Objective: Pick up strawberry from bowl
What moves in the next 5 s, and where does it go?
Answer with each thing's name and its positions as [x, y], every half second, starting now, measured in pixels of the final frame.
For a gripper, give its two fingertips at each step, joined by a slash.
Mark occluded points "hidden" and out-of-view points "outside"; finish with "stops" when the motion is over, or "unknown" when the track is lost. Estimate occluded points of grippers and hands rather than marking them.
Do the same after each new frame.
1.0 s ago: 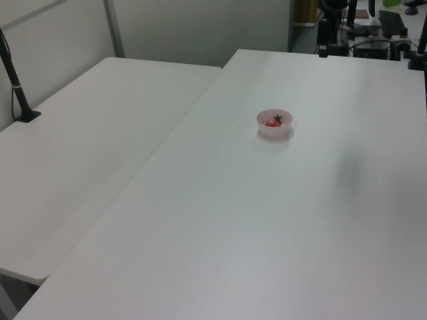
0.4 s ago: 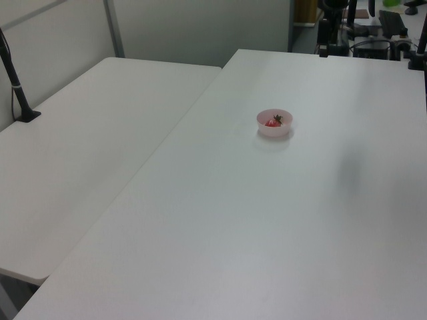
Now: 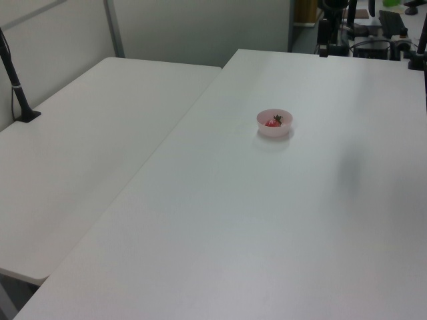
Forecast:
red strawberry: [274, 123] [274, 123] [274, 123] [274, 123] [274, 123] [274, 123] [273, 123] [274, 123] [274, 122] [274, 121] [271, 108]
gripper: [333, 44]/[324, 56] [318, 44]/[308, 56] [291, 69]/[280, 82] [282, 96]/[277, 109] [279, 105]/[278, 118] [275, 113]/[275, 125] [272, 120]/[273, 133] [272, 123]/[273, 132] [271, 122]/[272, 130] [270, 120]/[271, 128] [267, 104]/[267, 112]

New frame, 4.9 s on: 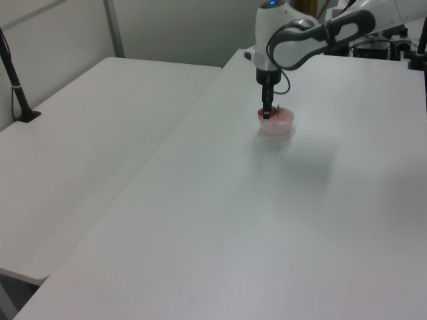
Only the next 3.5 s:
red strawberry: [270, 112] [275, 93] [310, 78] [357, 80] [371, 78] [369, 76] stops
gripper: [267, 110]/[267, 118] [273, 92]/[273, 99] [306, 77]/[305, 83] [328, 88]/[326, 94] [326, 90]/[324, 99] [325, 87]/[322, 97] [326, 55]/[318, 67] [319, 49]/[310, 62]

